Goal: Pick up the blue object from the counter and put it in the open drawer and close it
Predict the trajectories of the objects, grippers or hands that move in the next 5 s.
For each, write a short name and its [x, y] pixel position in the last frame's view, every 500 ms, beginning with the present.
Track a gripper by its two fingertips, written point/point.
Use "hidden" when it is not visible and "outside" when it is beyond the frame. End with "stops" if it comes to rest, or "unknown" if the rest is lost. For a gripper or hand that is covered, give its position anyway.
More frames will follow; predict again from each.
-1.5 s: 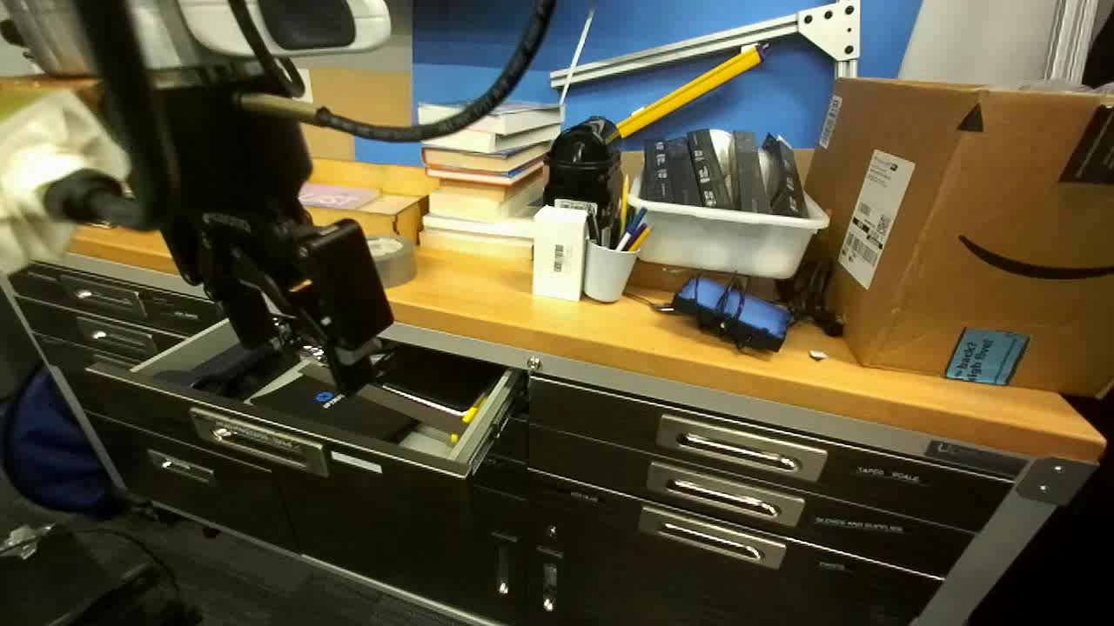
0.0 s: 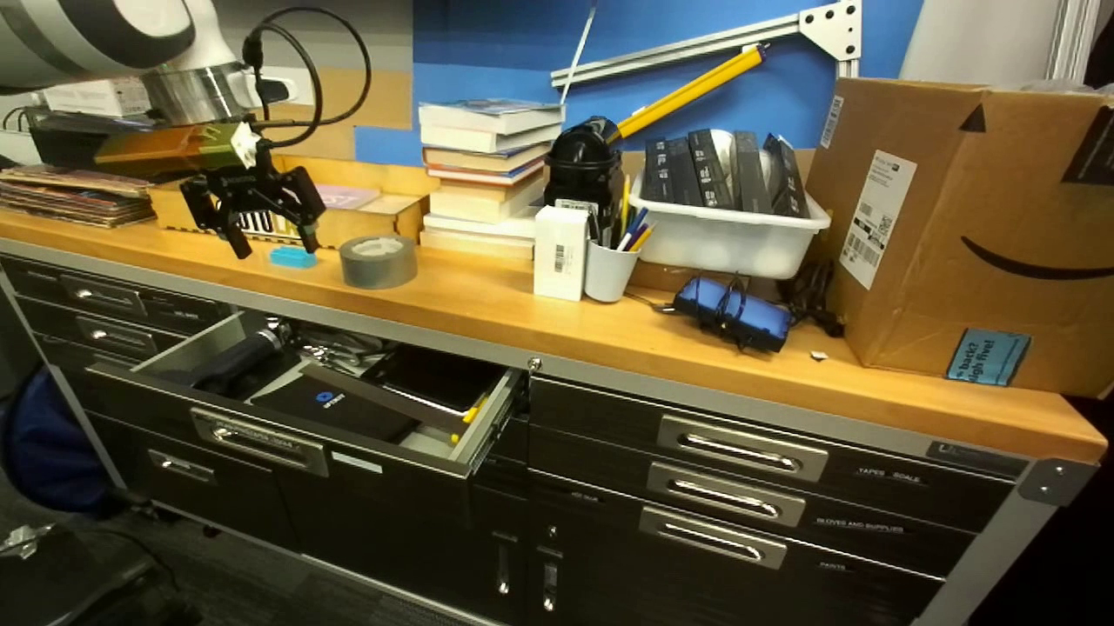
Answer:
blue toy block: [292, 257] [292, 257] [292, 257] [293, 257] [297, 255] [295, 267] [273, 308] [333, 382] [353, 407] [357, 405] [371, 392]
gripper: [313, 250]/[250, 256] [301, 260]/[243, 254] [293, 262]/[238, 253] [318, 262]/[267, 256] [327, 263]/[282, 258] [323, 266]/[287, 263] [304, 315]/[265, 313] [350, 354]/[298, 342] [333, 447]/[272, 423] [334, 521]/[271, 498] [366, 489]/[315, 470]

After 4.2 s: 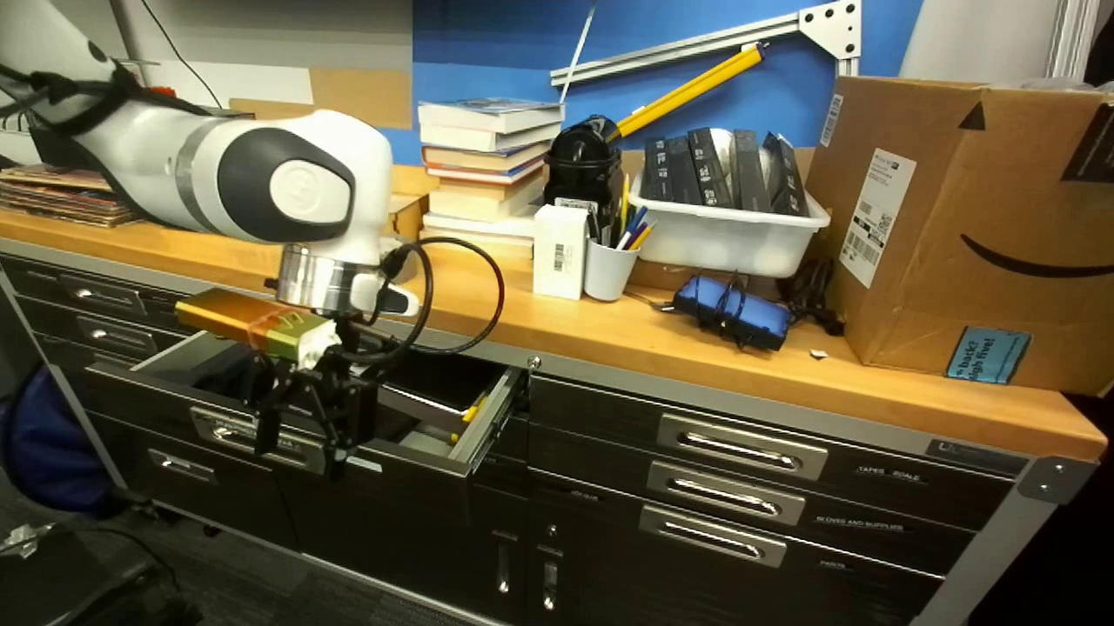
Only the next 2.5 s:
blue toy block: [353, 407] [360, 403] [384, 378] hidden hidden hidden
black drawer with metal handle: [327, 396] [332, 393] [354, 380] [374, 367] stops
gripper: [332, 480]/[269, 455] [344, 522]/[285, 499] [378, 460]/[333, 446] [413, 399]/[377, 395] [426, 378]/[398, 373] [404, 402]/[373, 391]

